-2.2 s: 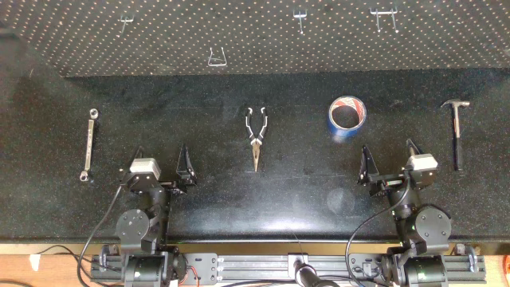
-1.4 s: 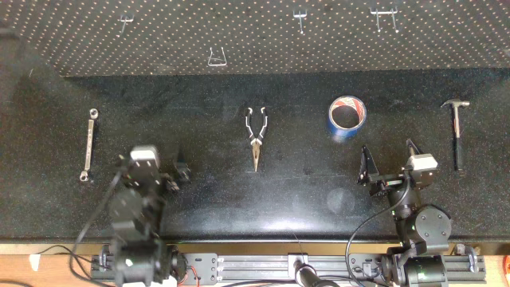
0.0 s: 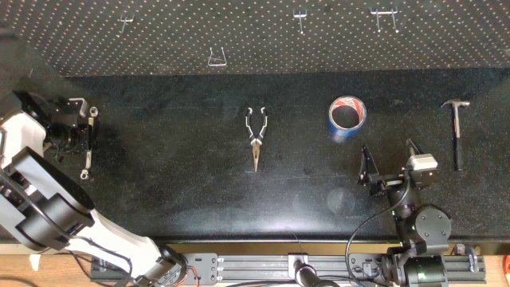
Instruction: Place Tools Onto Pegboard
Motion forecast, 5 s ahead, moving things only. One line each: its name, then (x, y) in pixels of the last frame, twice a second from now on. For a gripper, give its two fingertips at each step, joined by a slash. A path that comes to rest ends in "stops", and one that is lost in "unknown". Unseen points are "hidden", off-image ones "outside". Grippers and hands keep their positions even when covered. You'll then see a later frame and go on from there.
silver wrench: (89, 143) (102, 118) (115, 93) (126, 71) (132, 57) (142, 47) stops
left gripper: (86, 138)/(96, 138) (100, 117)/(109, 117) (113, 97)/(122, 96) (125, 78)/(133, 77) (132, 71)/(146, 70) (156, 94)/(194, 91) (241, 132)/(273, 132) (244, 124)/(269, 124) (245, 125)/(268, 125) (222, 86)/(243, 85) (200, 46)/(219, 45)

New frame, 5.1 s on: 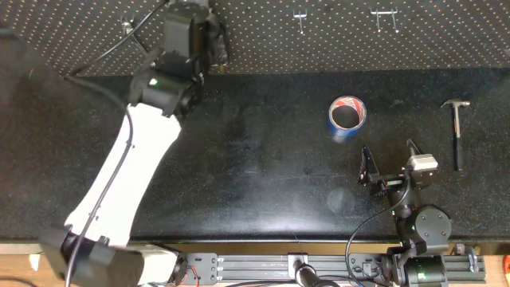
blue tape roll: (346, 116) (346, 116) (346, 116) (346, 116) (346, 116) (346, 117) (336, 96) (312, 47) (302, 30) stops
left gripper: (195, 38)/(214, 37) (194, 41)/(212, 39) (154, 102)/(188, 97) (134, 142)/(178, 136) (141, 146)/(186, 143) stops
right gripper: (365, 144)/(409, 139) (365, 144)/(409, 139) (365, 144)/(409, 139) (365, 144)/(409, 139) (353, 129)/(389, 125) (332, 112)/(350, 109) (317, 101)/(325, 99) (293, 56)/(300, 53) (289, 63)/(302, 59) (339, 101)/(356, 97) (449, 139)/(462, 139)

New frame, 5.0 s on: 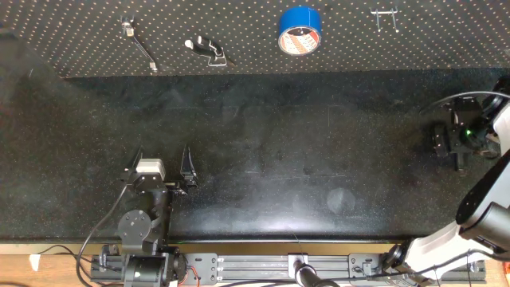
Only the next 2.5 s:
black-handled claw hammer: (457, 132) (437, 77) (415, 35) (386, 43) (382, 34) (382, 34)
right gripper: (449, 139)/(462, 139) (428, 94)/(439, 94) (405, 59)/(413, 59) (379, 63)/(386, 64) (363, 99)/(403, 98) (367, 144)/(411, 139)

